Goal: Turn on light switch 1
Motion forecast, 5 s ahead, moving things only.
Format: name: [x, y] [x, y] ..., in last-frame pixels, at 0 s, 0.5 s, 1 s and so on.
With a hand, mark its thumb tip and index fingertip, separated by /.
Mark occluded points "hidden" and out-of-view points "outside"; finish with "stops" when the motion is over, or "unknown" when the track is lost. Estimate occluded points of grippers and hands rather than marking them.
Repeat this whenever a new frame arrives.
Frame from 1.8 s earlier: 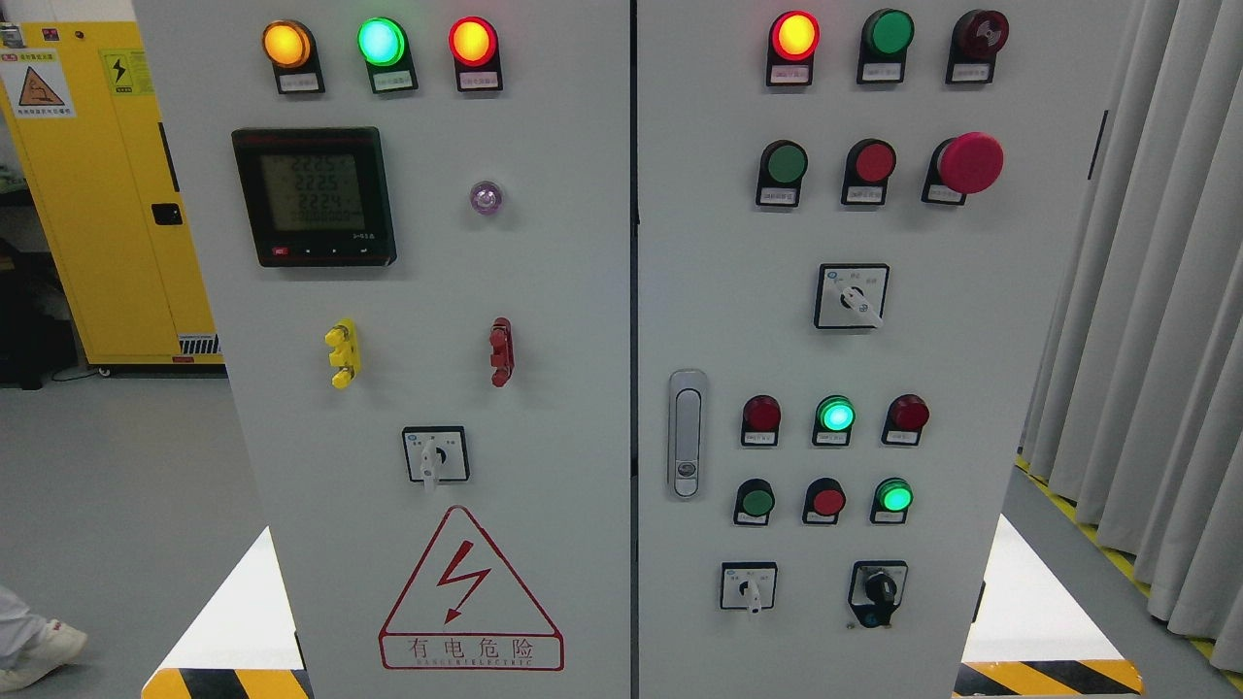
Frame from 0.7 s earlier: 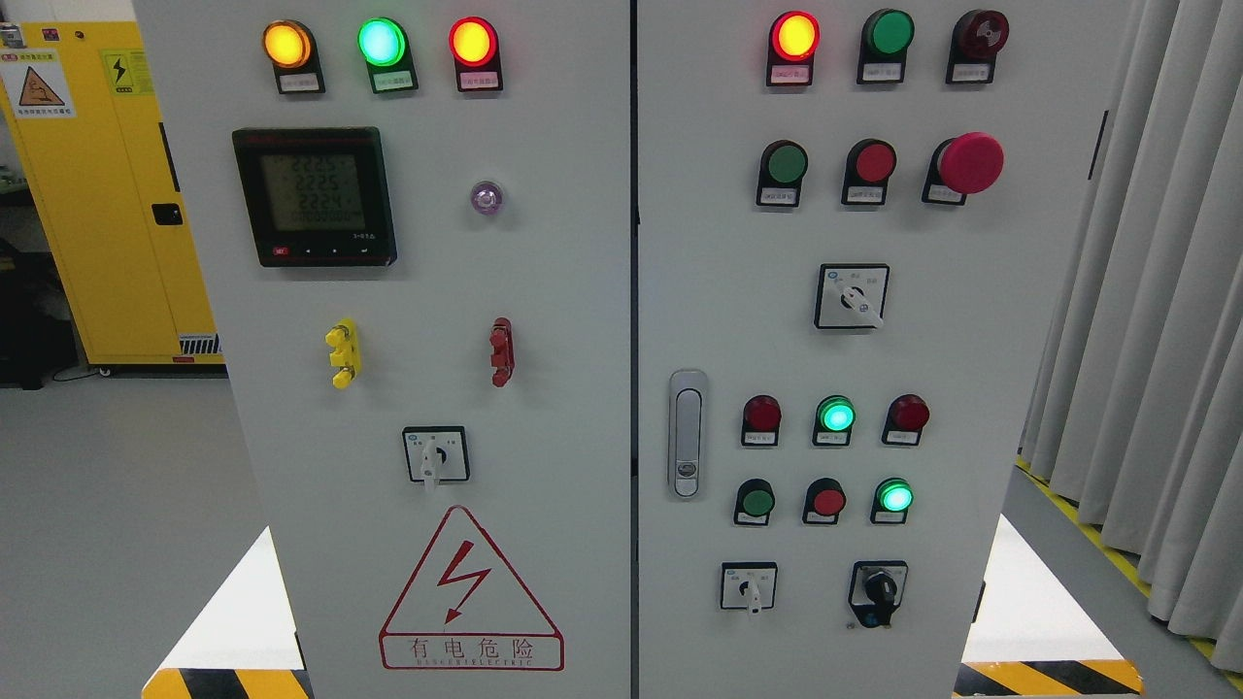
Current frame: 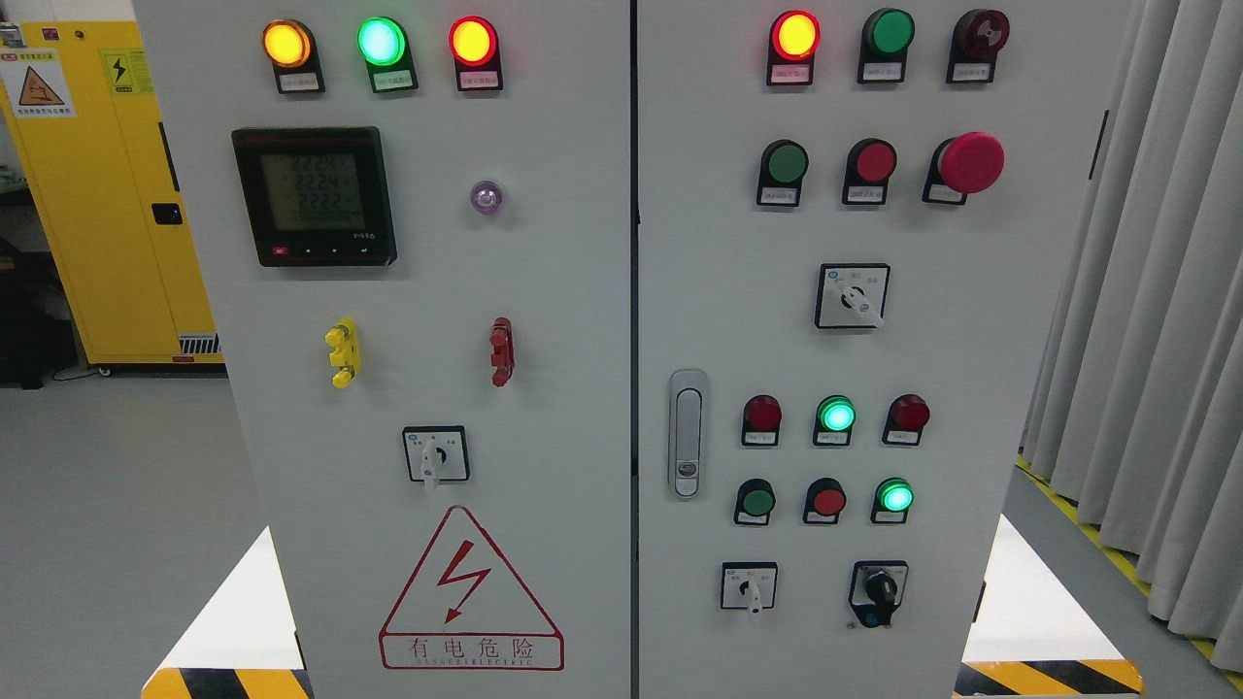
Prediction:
gray robot hand: outside outside outside outside outside [417, 650]/[403, 650] [424, 605]/[407, 607] [425, 570]/[406, 574] [424, 545]/[404, 550] [424, 521]/[402, 527] [429, 501]/[405, 508]

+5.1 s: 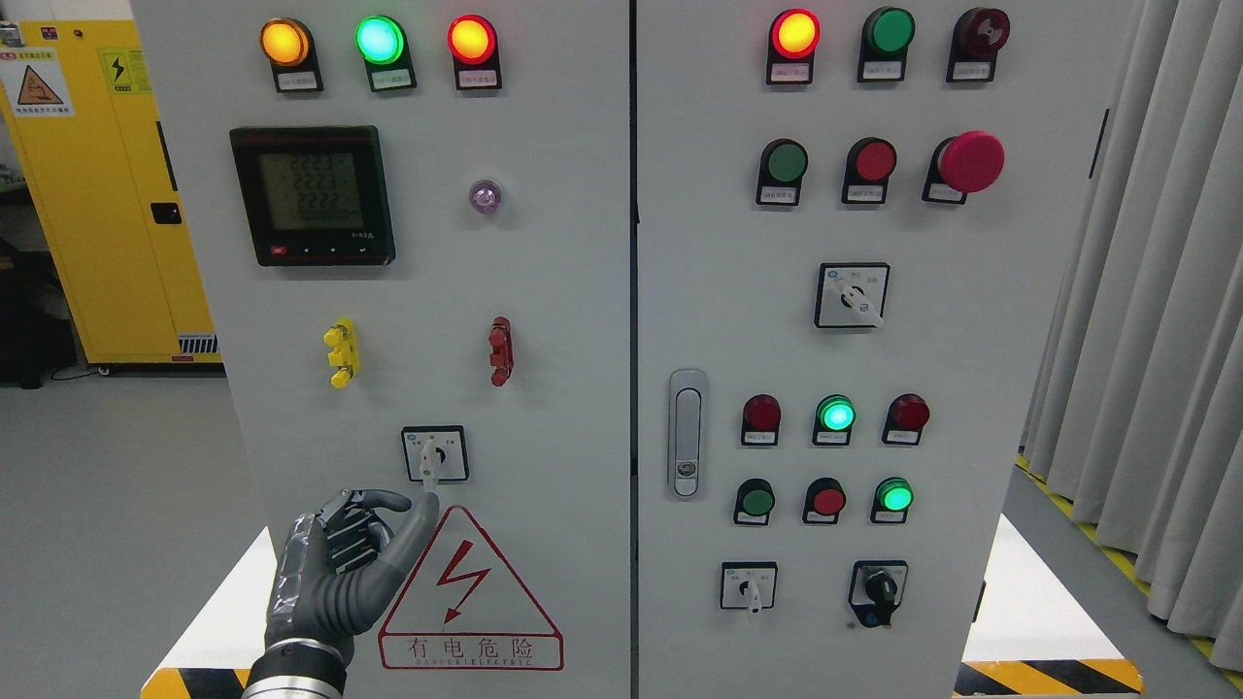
gray robot hand: [429, 497]/[406, 505] [428, 493]/[407, 503] [433, 487]/[415, 499] [432, 484]/[413, 494] [436, 477]/[418, 489] [428, 471]/[410, 484] [431, 468]/[412, 482] [437, 466]/[417, 479] stops

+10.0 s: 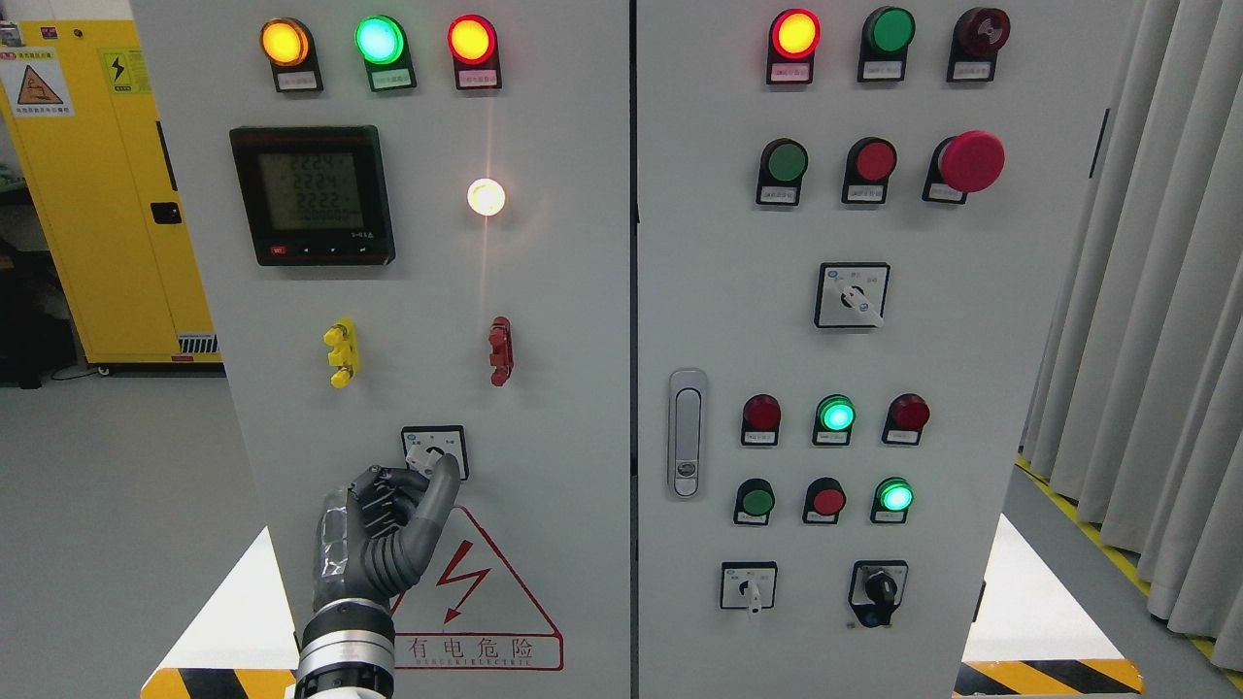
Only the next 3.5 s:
gray robot hand: [449, 458]/[427, 483] [441, 483]/[422, 505] [420, 578]/[402, 596] outside outside outside outside outside

